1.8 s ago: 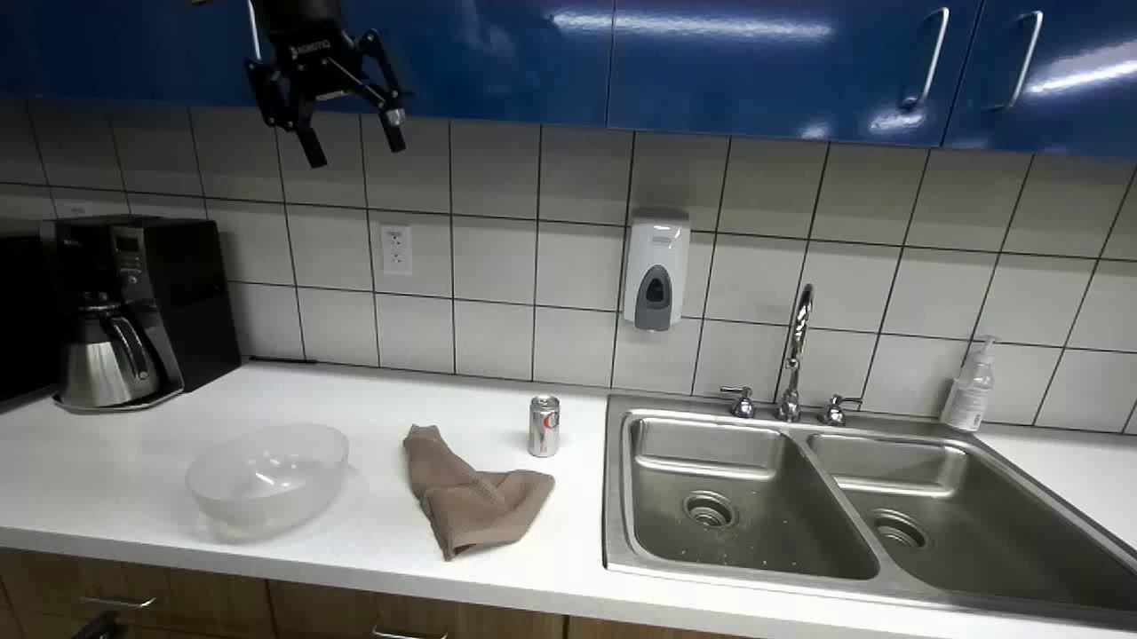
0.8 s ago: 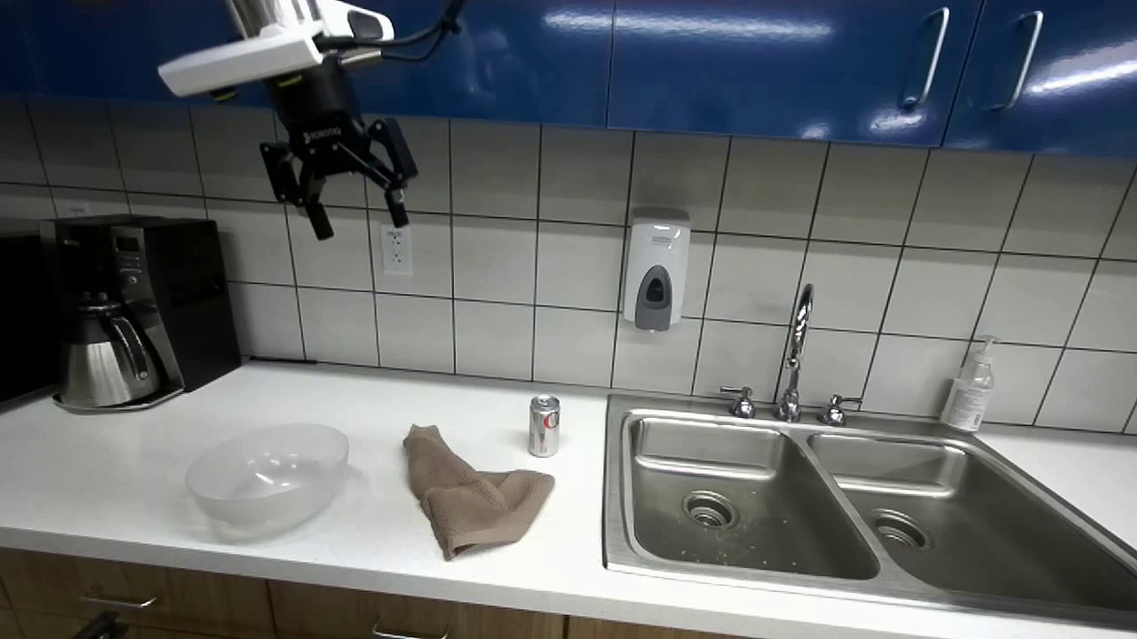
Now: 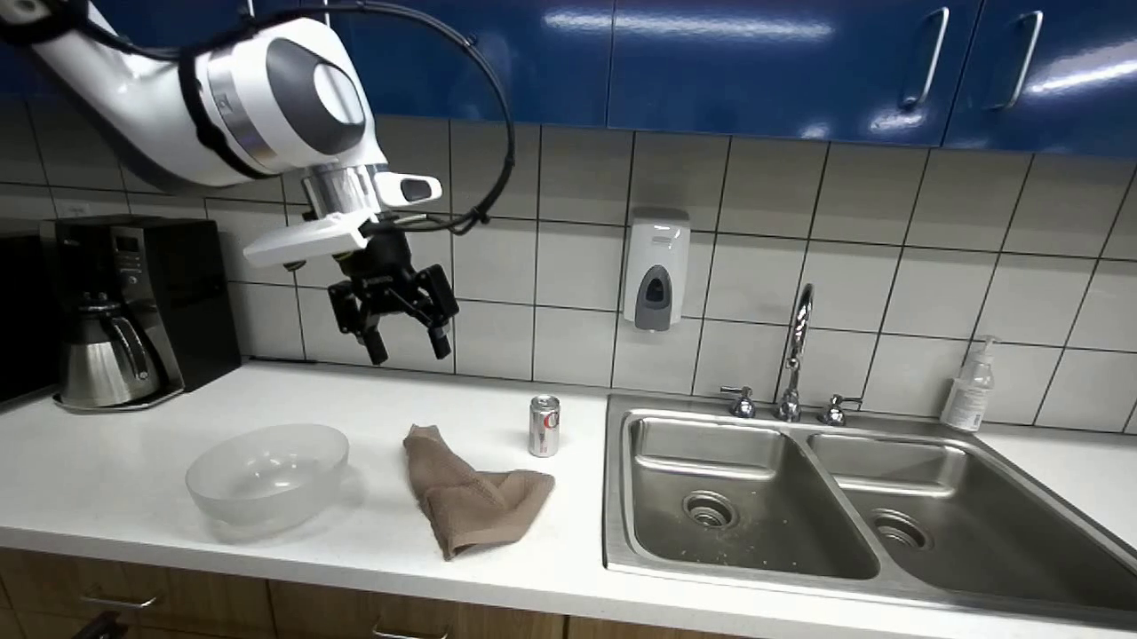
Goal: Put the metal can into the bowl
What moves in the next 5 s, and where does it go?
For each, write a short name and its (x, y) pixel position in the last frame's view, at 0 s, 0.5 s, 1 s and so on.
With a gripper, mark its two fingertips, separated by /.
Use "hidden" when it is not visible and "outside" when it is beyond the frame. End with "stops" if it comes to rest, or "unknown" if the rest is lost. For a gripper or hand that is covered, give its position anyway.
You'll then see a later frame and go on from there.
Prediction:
gripper: (444, 354)/(383, 362) (481, 398)/(425, 402) (505, 392)/(455, 393) (517, 381)/(471, 381) (536, 387)/(492, 386) (551, 401)/(509, 396) (567, 407)/(526, 401) (570, 414)/(530, 407) (567, 425)/(527, 418) (567, 436)/(528, 429) (563, 433)/(535, 428)

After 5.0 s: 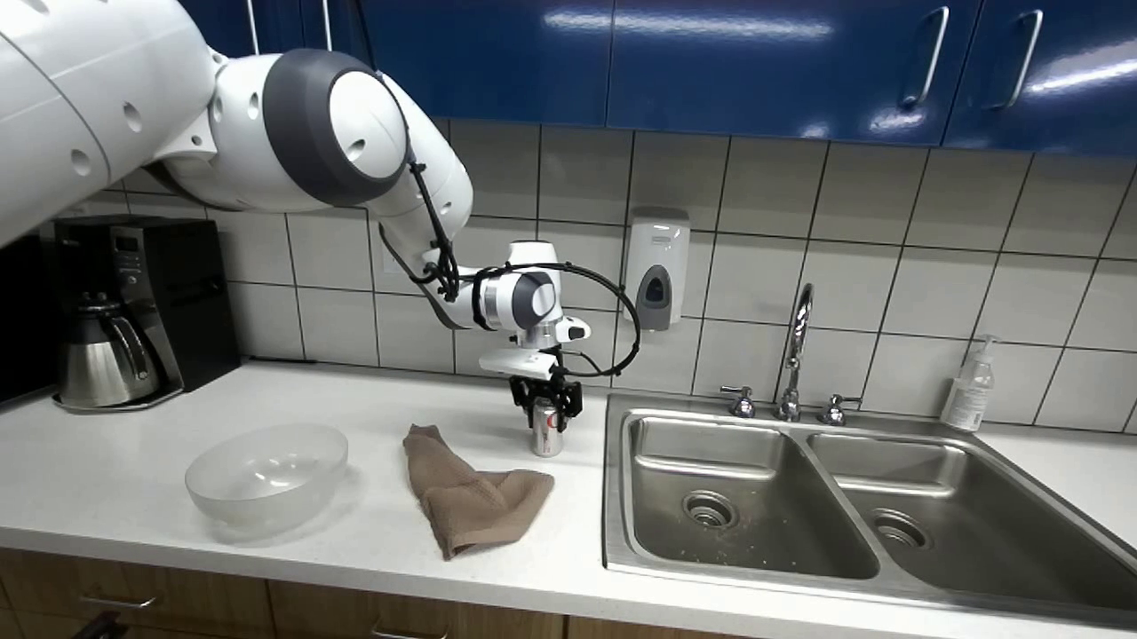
silver soda can: (545, 426) (539, 406) (524, 399) (493, 406) (442, 396) (391, 386) (336, 375) (287, 388) (275, 424) (279, 440) (283, 454)
gripper: (563, 433)/(535, 428) (561, 423)/(533, 419) (542, 400)/(513, 395) (516, 419)/(485, 413) (473, 410)/(436, 407) (416, 393)/(375, 394) (361, 376)/(318, 381) (314, 388)/(268, 396) (303, 419)/(256, 433) (308, 440)/(262, 455) (309, 449)/(265, 464)

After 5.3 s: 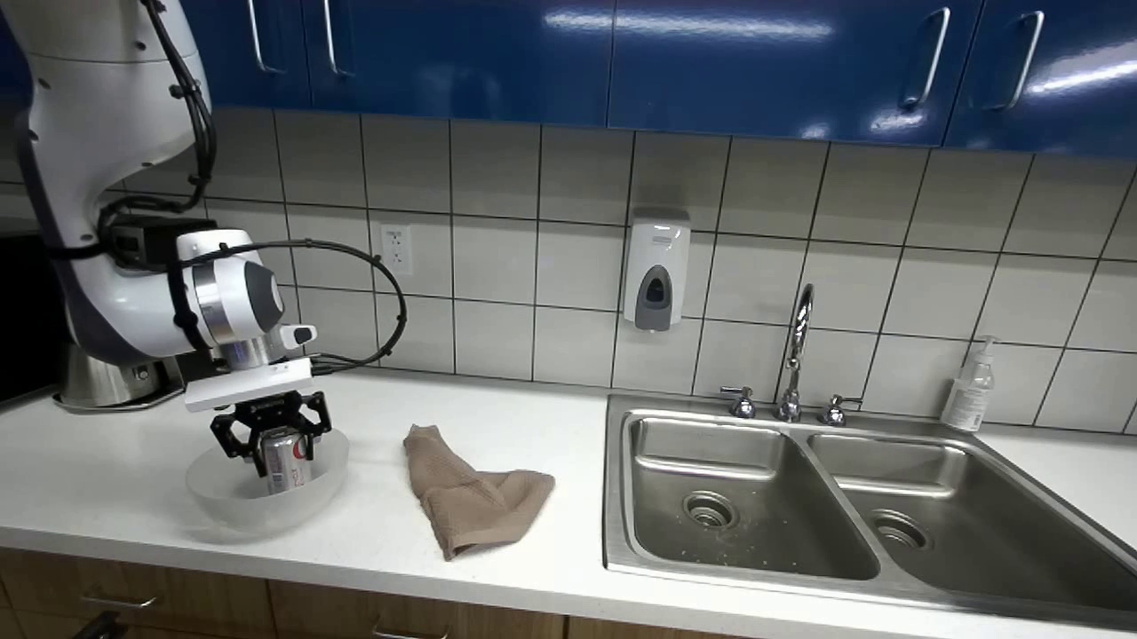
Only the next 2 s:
gripper: (310, 459)/(266, 473) (320, 450)/(257, 471) (326, 411)/(264, 431) (318, 359)/(250, 375) (317, 336)/(247, 348)

